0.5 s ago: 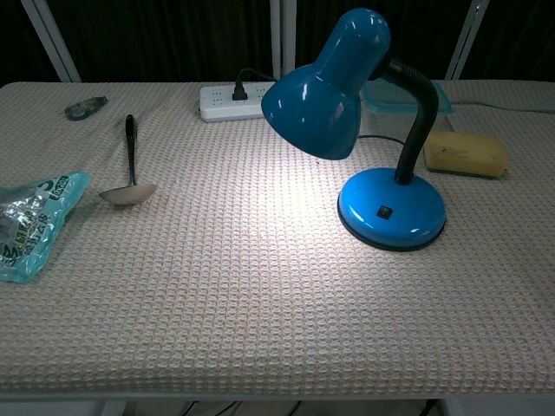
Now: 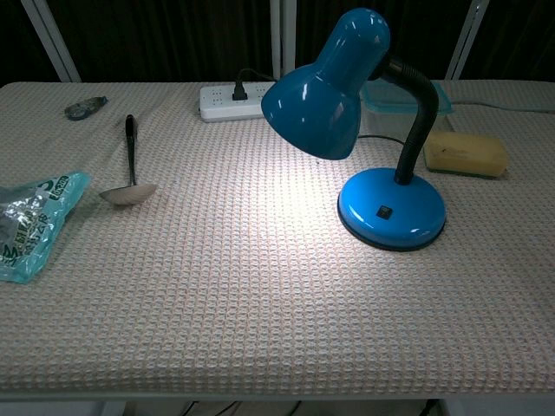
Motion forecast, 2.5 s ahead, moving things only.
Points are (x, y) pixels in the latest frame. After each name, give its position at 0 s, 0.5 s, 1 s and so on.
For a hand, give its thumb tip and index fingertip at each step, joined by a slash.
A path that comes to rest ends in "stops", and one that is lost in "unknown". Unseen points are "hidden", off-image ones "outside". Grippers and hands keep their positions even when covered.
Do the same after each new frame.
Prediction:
robot hand: outside outside (511, 258)/(450, 188) (453, 255)/(394, 201) (447, 263)/(383, 211) (445, 266)/(380, 211)

